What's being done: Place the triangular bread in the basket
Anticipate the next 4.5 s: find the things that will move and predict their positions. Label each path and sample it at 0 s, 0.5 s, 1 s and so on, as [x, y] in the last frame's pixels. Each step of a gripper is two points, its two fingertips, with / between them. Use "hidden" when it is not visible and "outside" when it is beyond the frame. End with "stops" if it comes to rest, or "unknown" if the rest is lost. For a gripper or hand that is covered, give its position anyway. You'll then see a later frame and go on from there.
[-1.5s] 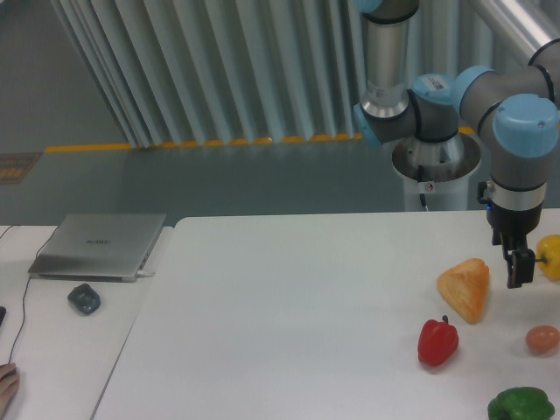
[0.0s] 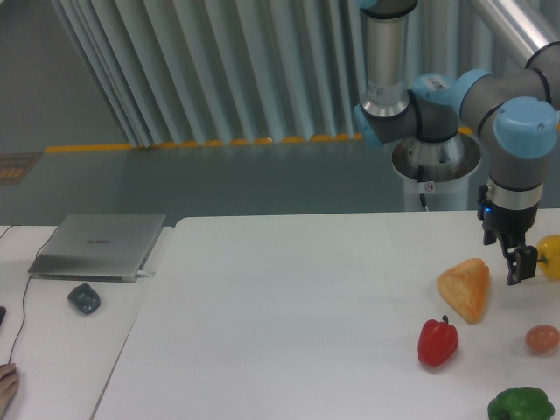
gripper: [513, 278]/[490, 242] [503, 288]/[479, 253] [495, 295]/[472, 259] [488, 299]/[467, 269] [480, 284]/[480, 283] [495, 275]/[495, 275] [550, 257]/[550, 257] outside outside outside

